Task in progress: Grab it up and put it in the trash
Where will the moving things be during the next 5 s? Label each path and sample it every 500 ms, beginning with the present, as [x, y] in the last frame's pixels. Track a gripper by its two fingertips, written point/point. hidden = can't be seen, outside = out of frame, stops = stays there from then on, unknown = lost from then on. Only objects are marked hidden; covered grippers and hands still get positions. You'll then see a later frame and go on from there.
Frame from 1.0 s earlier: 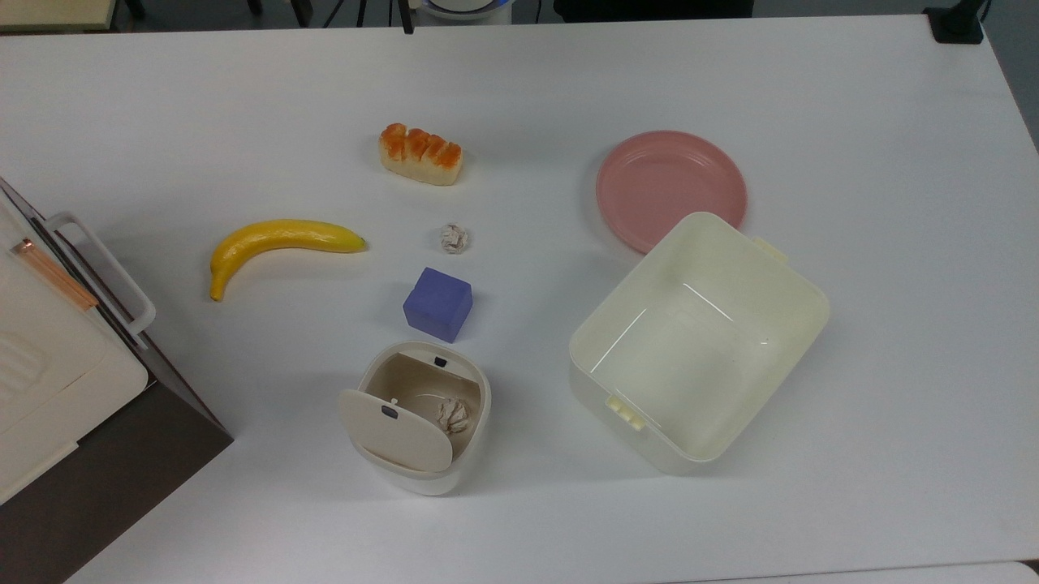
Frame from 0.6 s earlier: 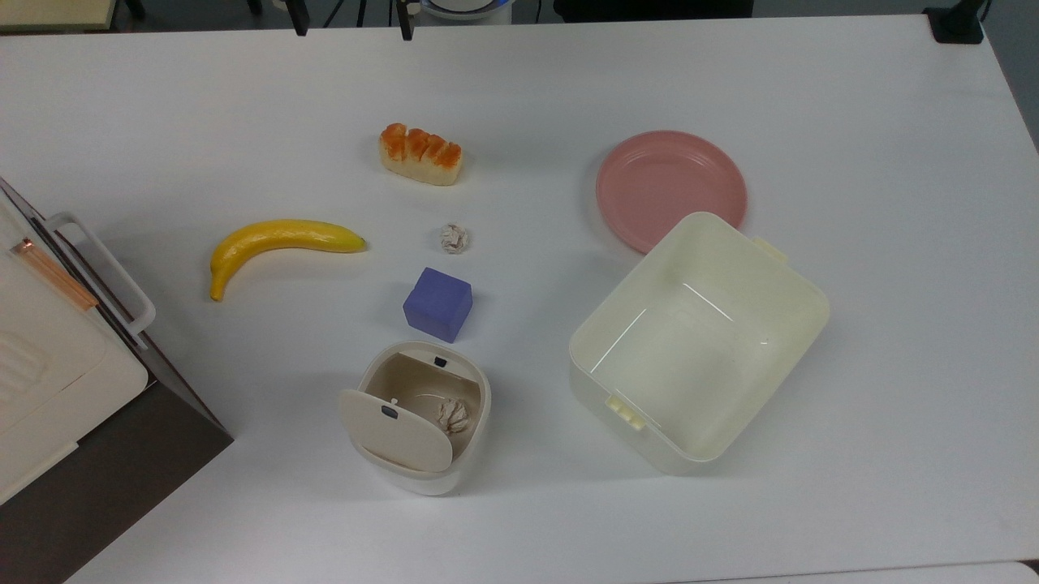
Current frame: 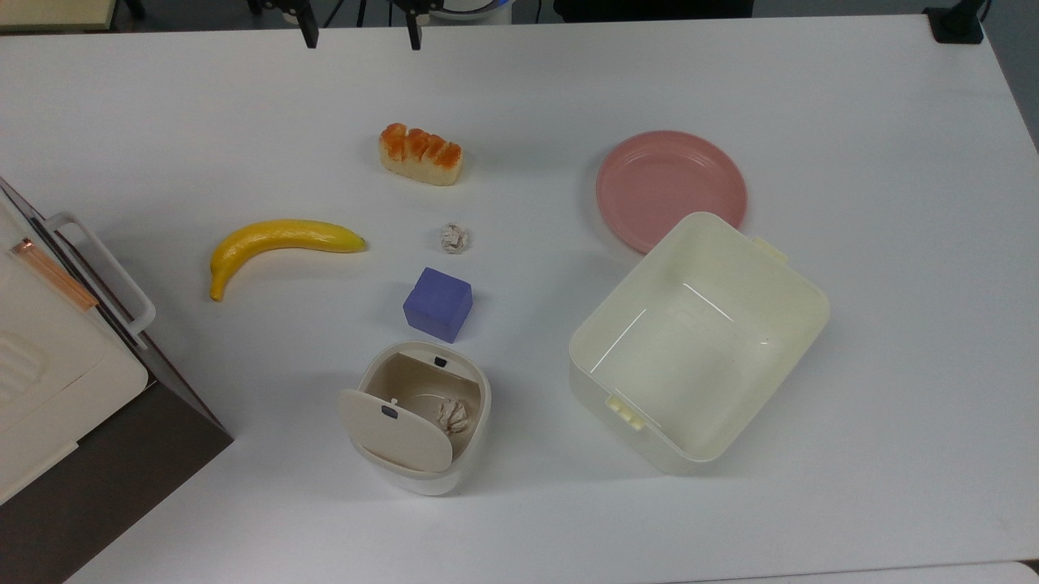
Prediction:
gripper: [318, 43]/[411, 44] [323, 45]/[416, 46] [326, 49]/[418, 50] [332, 55]/[423, 56] [332, 62]/[424, 62] [332, 62]/[424, 62] [381, 100]/[468, 96] [423, 170]/[500, 164] [411, 207]/[481, 203] [422, 233]/[487, 230] [420, 237]/[482, 234]

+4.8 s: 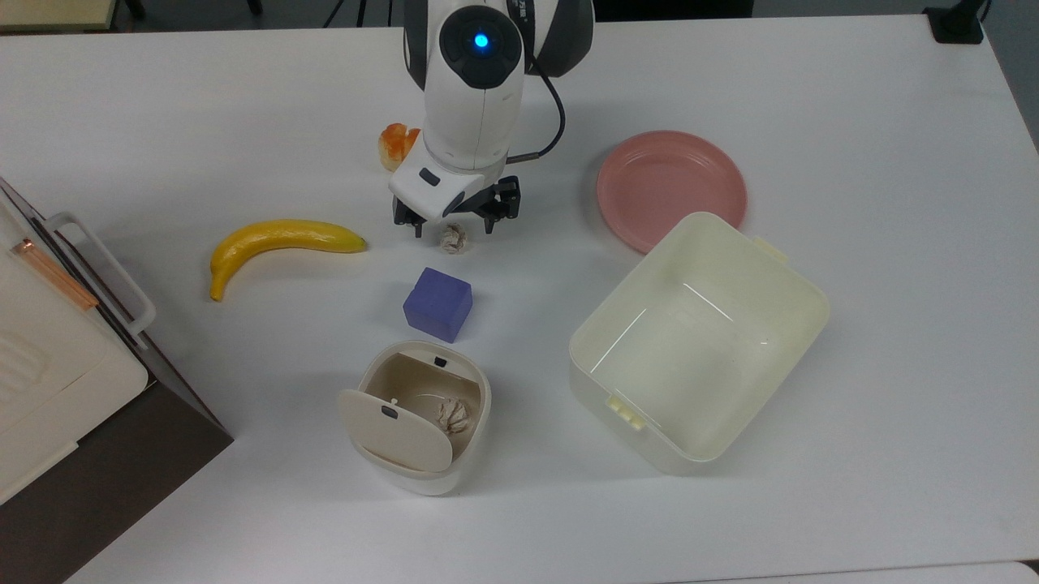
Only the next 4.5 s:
small crumpled paper ball: [455, 238] [454, 239] [447, 253] [444, 266] [400, 324] [387, 370] hidden hidden hidden hidden
gripper: [421, 235]/[486, 232] [424, 242]/[473, 240] [437, 248]/[449, 248] [450, 254]/[464, 255] [396, 312]/[408, 319] [380, 361]/[395, 372] [376, 335]/[445, 380] [402, 245]/[483, 266] [343, 139]/[431, 157] [322, 72]/[413, 82]

